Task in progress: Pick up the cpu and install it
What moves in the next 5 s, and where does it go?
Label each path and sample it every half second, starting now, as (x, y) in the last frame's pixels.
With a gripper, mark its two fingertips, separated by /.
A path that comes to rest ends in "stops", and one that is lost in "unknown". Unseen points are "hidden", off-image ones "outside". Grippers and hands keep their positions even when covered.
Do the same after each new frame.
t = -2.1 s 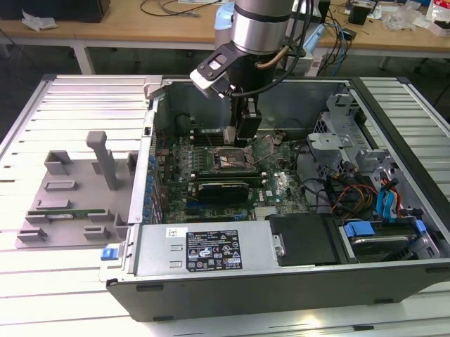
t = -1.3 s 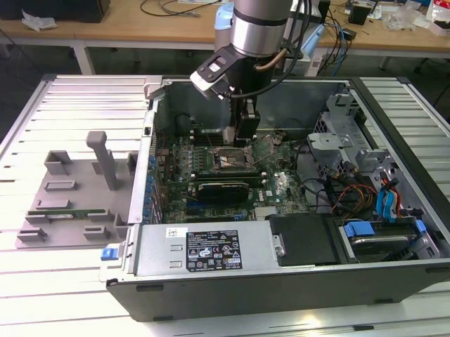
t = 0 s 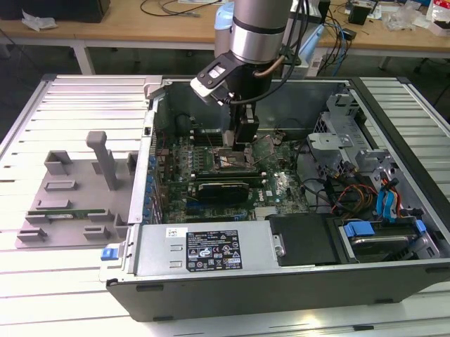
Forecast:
silver CPU chip: (234, 140) (234, 141) (234, 142) (234, 143) (233, 142) (233, 144) (233, 145) (232, 146) (232, 148) stops
gripper: (238, 149)/(235, 134) (237, 150)/(234, 135) (237, 151)/(234, 136) (237, 152)/(234, 137) (236, 149)/(233, 135) (235, 152)/(232, 137) (235, 154)/(232, 139) (235, 155)/(232, 141) (235, 157)/(232, 142) stops

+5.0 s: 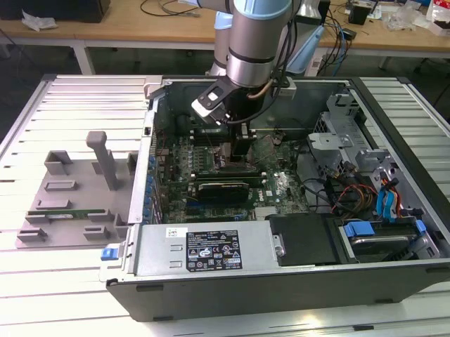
gripper: (234, 160)/(232, 145) (234, 162)/(231, 148) (234, 165)/(231, 151) (233, 166)/(231, 151) (233, 167)/(231, 153) (234, 168)/(231, 151) (233, 167)/(230, 150) (233, 166)/(230, 150) (234, 168)/(231, 151) (233, 167)/(231, 151) (230, 156)/(230, 156)

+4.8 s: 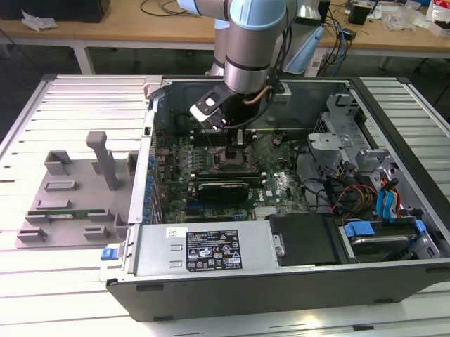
gripper: (233, 160)/(231, 147) (231, 157)/(231, 156) (232, 153)/(232, 152) (232, 150)/(232, 150) (232, 149)/(232, 149) (233, 146)/(233, 146) (233, 145)/(233, 145) (233, 143)/(233, 143) (233, 139)/(233, 139) (234, 137)/(234, 136) (234, 134)/(234, 134)

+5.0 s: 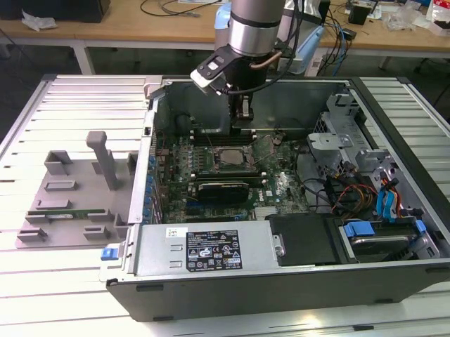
gripper: (234, 134)/(234, 134) (234, 130)/(234, 130) (235, 126)/(235, 125) (235, 125)/(235, 125) (241, 125)/(241, 125) (252, 125)/(252, 125) (269, 125)/(269, 125) (282, 125)/(282, 125) (290, 125)/(290, 125) (297, 126)/(297, 125) (304, 126)/(304, 126)

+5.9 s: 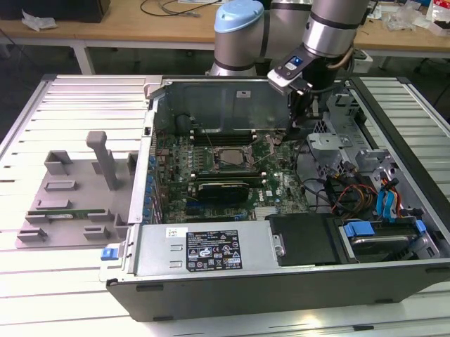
gripper: (292, 132)/(292, 132) (290, 136)/(290, 136) (289, 138)/(289, 138) (288, 140)/(288, 140) (285, 141)/(285, 141) (280, 142)/(280, 142) (277, 142)/(277, 142) (273, 143)/(273, 143) (271, 143)/(271, 143) stops

